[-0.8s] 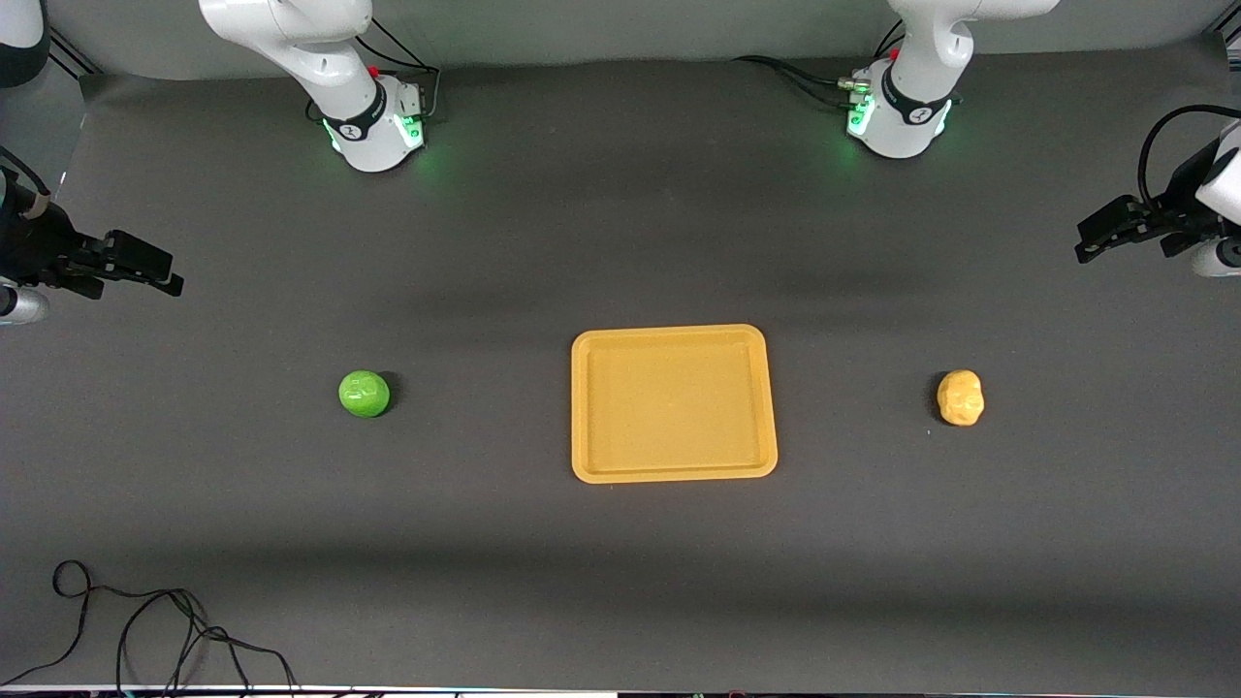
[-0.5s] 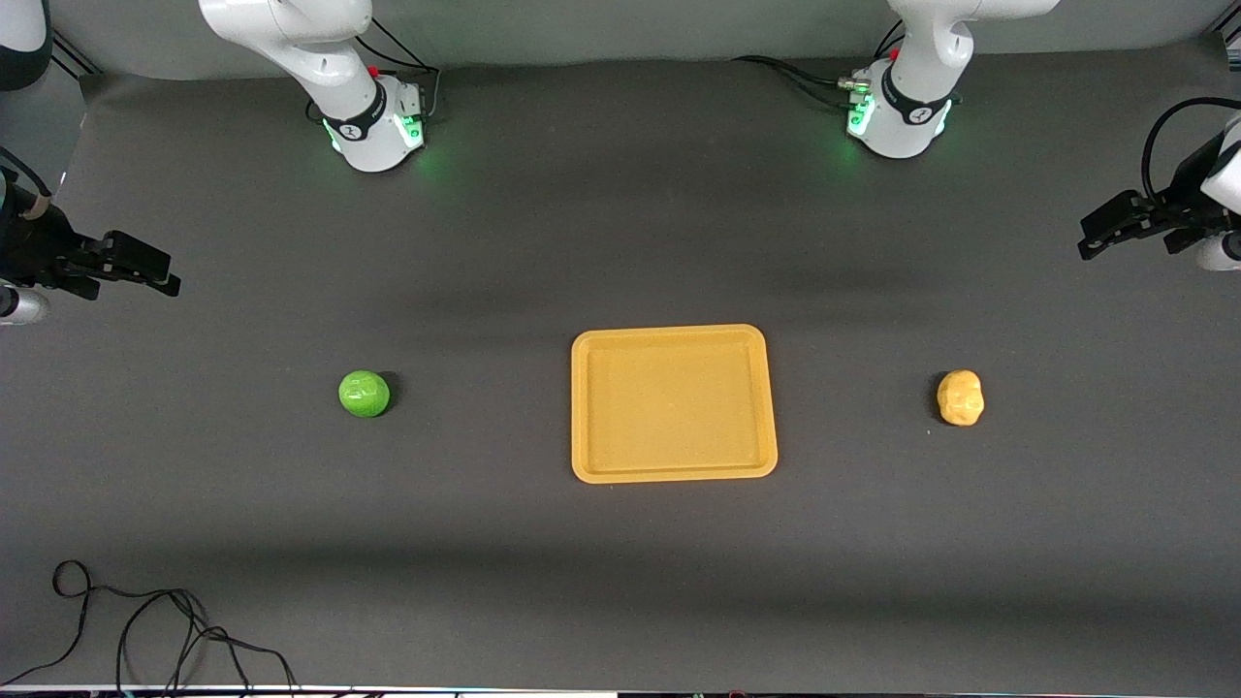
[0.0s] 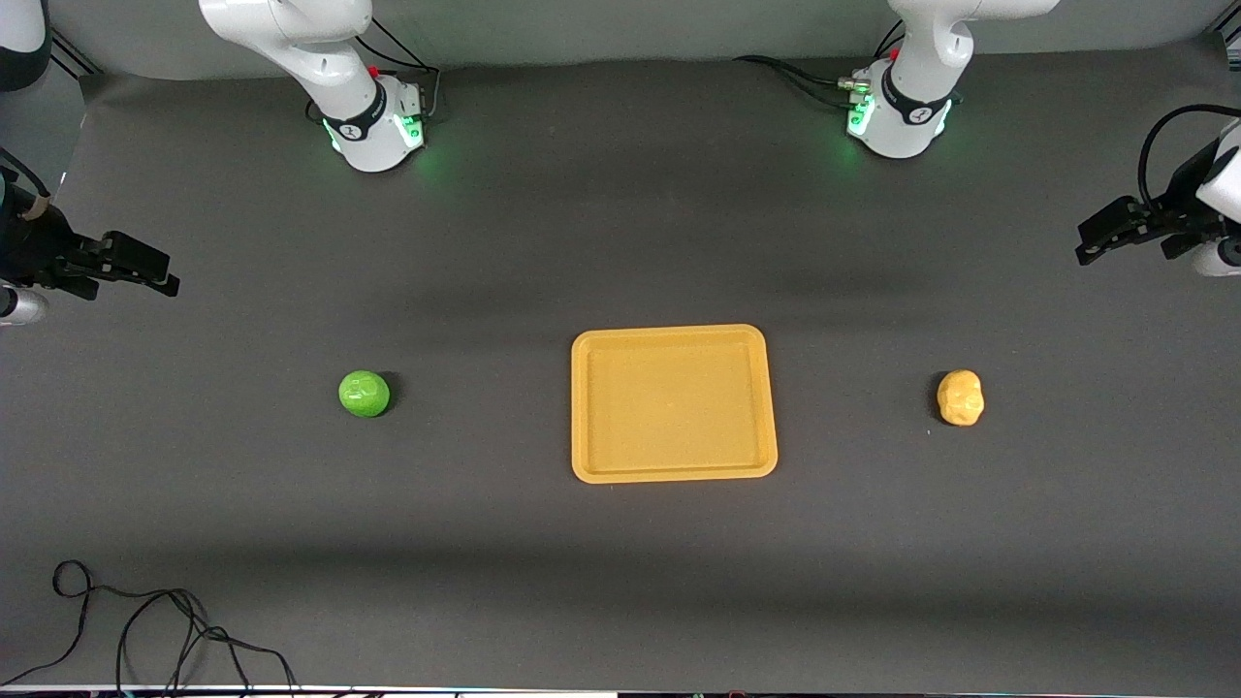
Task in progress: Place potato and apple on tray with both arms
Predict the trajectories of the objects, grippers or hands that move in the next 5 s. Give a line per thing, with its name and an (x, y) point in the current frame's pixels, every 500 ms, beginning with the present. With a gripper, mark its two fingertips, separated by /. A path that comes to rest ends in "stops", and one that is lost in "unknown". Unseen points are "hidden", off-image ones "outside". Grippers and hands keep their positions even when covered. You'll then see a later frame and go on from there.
yellow potato: (960, 397) (960, 397) (960, 397) (947, 396) (935, 394) hidden hidden hidden (739, 384) stops
robot's left gripper: (1083, 258)/(1163, 252) (1039, 344)/(1109, 340) (962, 401)/(1018, 397) (940, 409)/(984, 406) (899, 405)/(936, 399) (776, 387)/(814, 376) (721, 392)/(754, 381) (711, 397)/(760, 380) (748, 398)/(801, 379) (897, 362)/(965, 355) (1081, 311)/(1158, 303)
robot's right gripper: (100, 292)/(174, 289) (98, 294)/(174, 291) (105, 298)/(179, 295) (111, 305)/(184, 301) (100, 312)/(176, 309) (178, 342)/(242, 335) (259, 383)/(312, 377) (314, 392)/(362, 385) (334, 390)/(380, 383) (340, 390)/(385, 383) (346, 396)/(383, 391)

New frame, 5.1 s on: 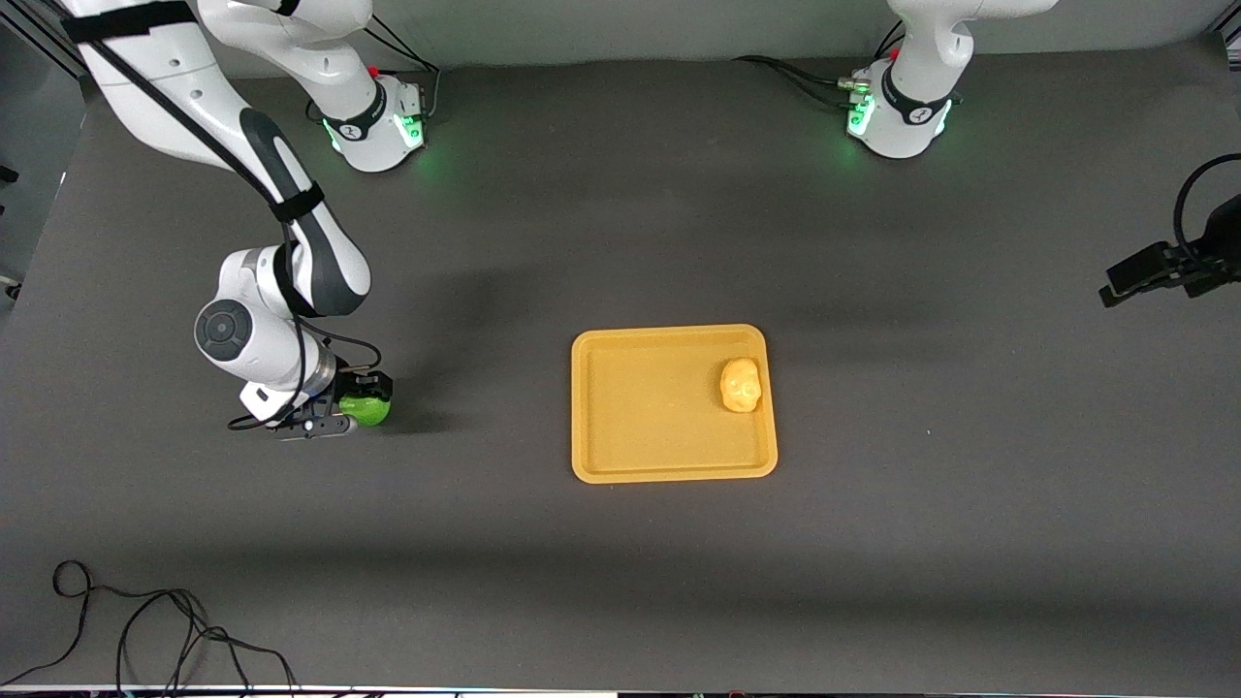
green apple: (365, 399) (451, 396) (522, 397) (593, 398) (659, 399) stops
robot's left gripper: (1105, 301)/(1182, 292) (1120, 295)/(1201, 285) (1122, 295)/(1202, 285) (1122, 293)/(1205, 284) (1120, 282)/(1205, 276) (1122, 270)/(1208, 265) (1121, 270)/(1207, 265) (1124, 270)/(1210, 265) (1137, 272)/(1225, 267) (1145, 240)/(1236, 234) (1094, 238)/(1182, 233)
robot's right gripper: (345, 399)/(384, 396) (433, 388)/(476, 388) (574, 391)/(616, 394) (637, 393)/(677, 393) (634, 394)/(674, 394) (629, 393)/(679, 395) (595, 398)/(651, 403) (426, 392)/(487, 397) (240, 348)/(304, 356) (132, 313)/(202, 315) (97, 276)/(172, 275)

